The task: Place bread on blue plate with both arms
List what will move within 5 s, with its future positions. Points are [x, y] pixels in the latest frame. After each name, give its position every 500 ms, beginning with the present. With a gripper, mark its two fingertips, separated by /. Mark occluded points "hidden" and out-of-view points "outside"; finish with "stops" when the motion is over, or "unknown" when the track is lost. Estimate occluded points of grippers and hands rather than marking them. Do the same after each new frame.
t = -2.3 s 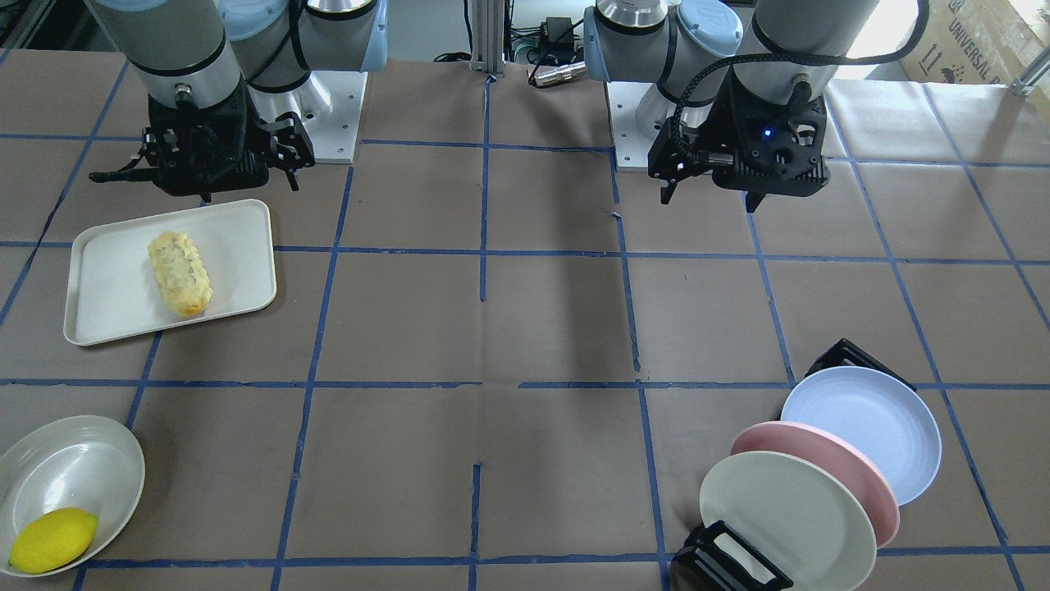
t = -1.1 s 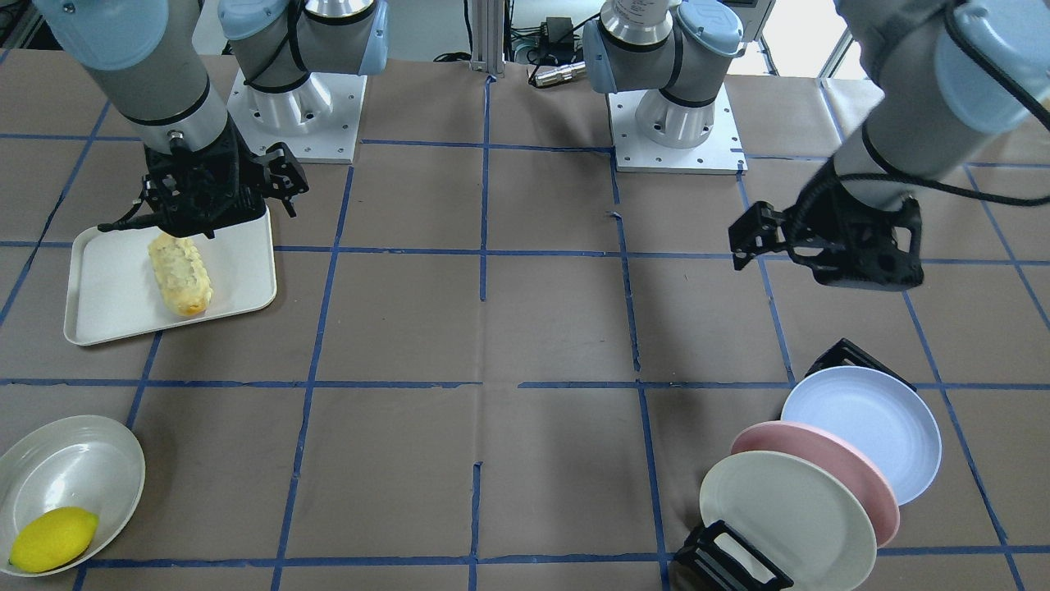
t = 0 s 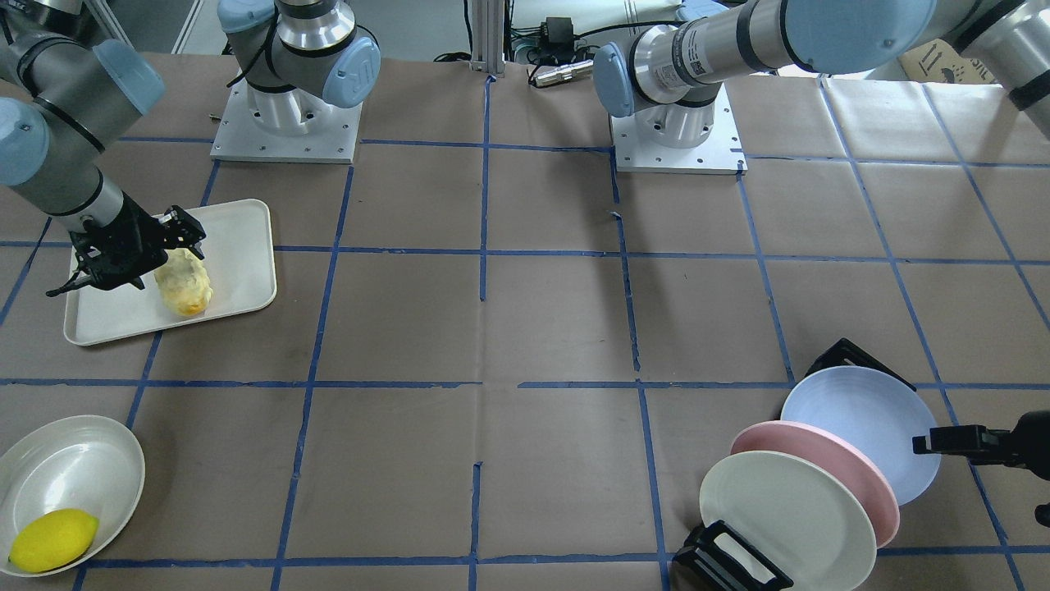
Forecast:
yellow bread: [179, 273] [179, 273] [169, 271] [152, 269] [134, 267] [174, 243] [208, 229] [222, 226] [254, 241] [333, 296] [395, 343]
blue plate: [861, 435] [861, 435] [846, 411] [819, 369] [792, 327] [690, 303] [590, 313] [515, 343] [463, 367] [468, 374] [471, 378]
robot's left gripper: [969, 453]/[916, 443] [933, 450]/[896, 443] [907, 446]/[899, 445] [898, 428]/[896, 427] [858, 355]/[856, 355] [757, 317]/[755, 316] [625, 342]/[622, 341] [526, 368]/[522, 367] [526, 380]/[523, 380] [602, 378]/[562, 375] [729, 282]/[663, 279]
robot's right gripper: [198, 259]/[142, 286] [205, 258]/[156, 283] [188, 271]/[174, 278] [153, 272]/[147, 275] [124, 261]/[116, 264] [167, 223]/[159, 226] [214, 204]/[205, 207] [217, 203]/[209, 206] [245, 211]/[236, 213] [343, 288]/[335, 291] [441, 344]/[434, 348]

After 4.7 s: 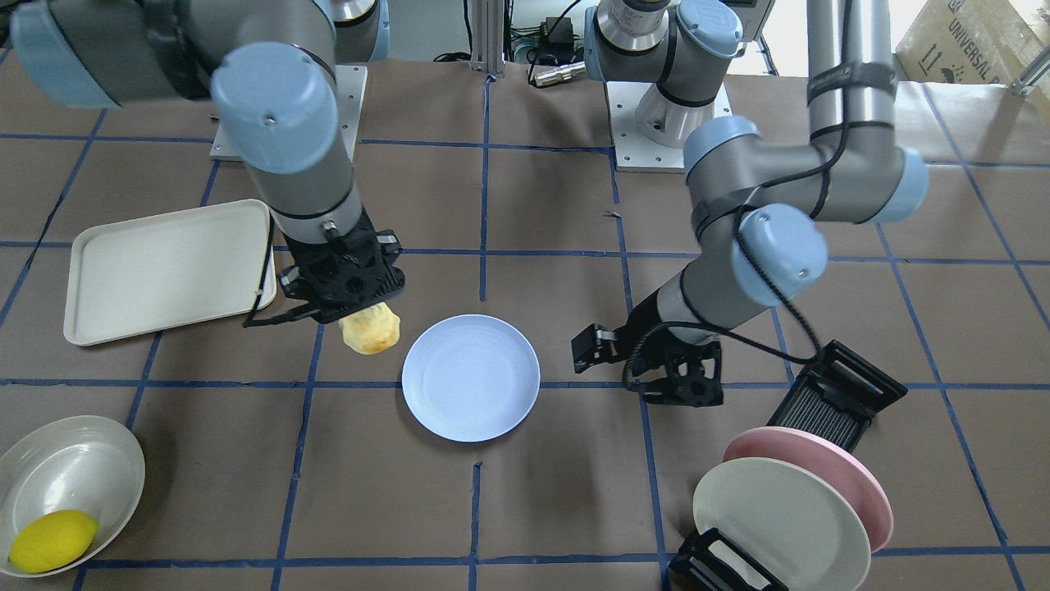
yellow bread: [367, 320] [416, 360] [448, 389] stops
robot's left gripper: [668, 347]/[610, 343] [760, 233]/[689, 231] [773, 199]/[695, 196] [778, 201]/[699, 198] [794, 203]/[714, 201] stops
robot's right gripper: [393, 316]/[386, 319] [459, 356]/[449, 360] [478, 363]/[435, 380] [458, 356]/[397, 379] [347, 286]/[272, 301] [292, 219]/[213, 228] [301, 200]/[224, 210] [308, 195]/[231, 206] [312, 198]/[237, 210] [394, 257]/[325, 275] [461, 327]/[403, 349]

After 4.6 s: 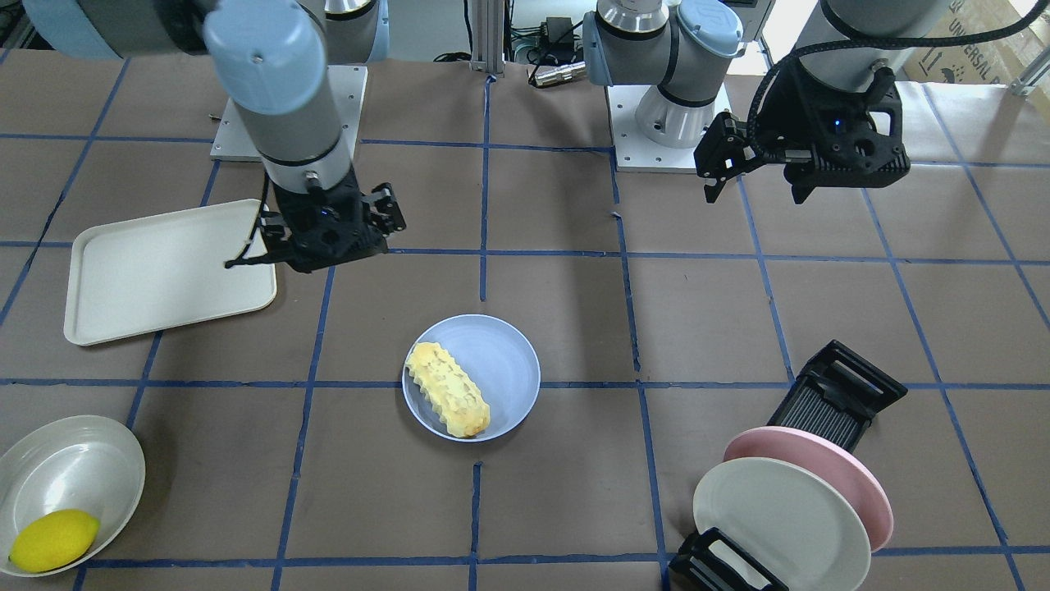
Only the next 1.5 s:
robot's right gripper: [408, 267]/[341, 286] [464, 332]/[408, 355] [462, 334]/[404, 357] [468, 355]/[409, 378]

